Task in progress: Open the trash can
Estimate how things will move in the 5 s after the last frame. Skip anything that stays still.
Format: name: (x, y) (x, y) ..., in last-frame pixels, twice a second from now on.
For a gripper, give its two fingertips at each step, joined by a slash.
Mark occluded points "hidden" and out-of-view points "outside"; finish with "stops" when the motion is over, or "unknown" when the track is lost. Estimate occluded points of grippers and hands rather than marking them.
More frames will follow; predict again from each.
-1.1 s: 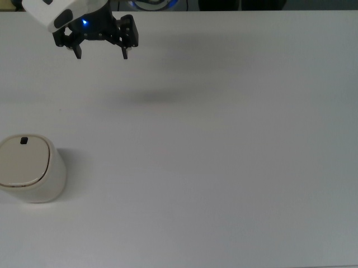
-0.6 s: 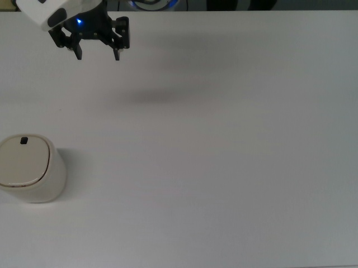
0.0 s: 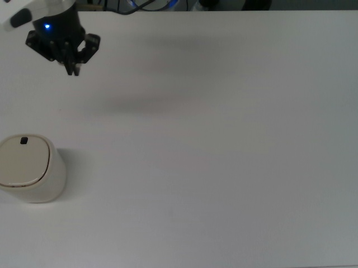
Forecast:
white trash can lid: (22, 161) (22, 161) (22, 162) (19, 163) (14, 167) (12, 174) stops
gripper: (73, 72)/(80, 72) (34, 113)/(35, 113) (19, 145)/(20, 145) (16, 147)/(17, 147) (13, 115)/(17, 117) (20, 86)/(47, 91) (55, 72)/(100, 74) (75, 56)/(119, 56) (89, 57)/(134, 56) (92, 59)/(136, 57) (103, 66)/(146, 63)

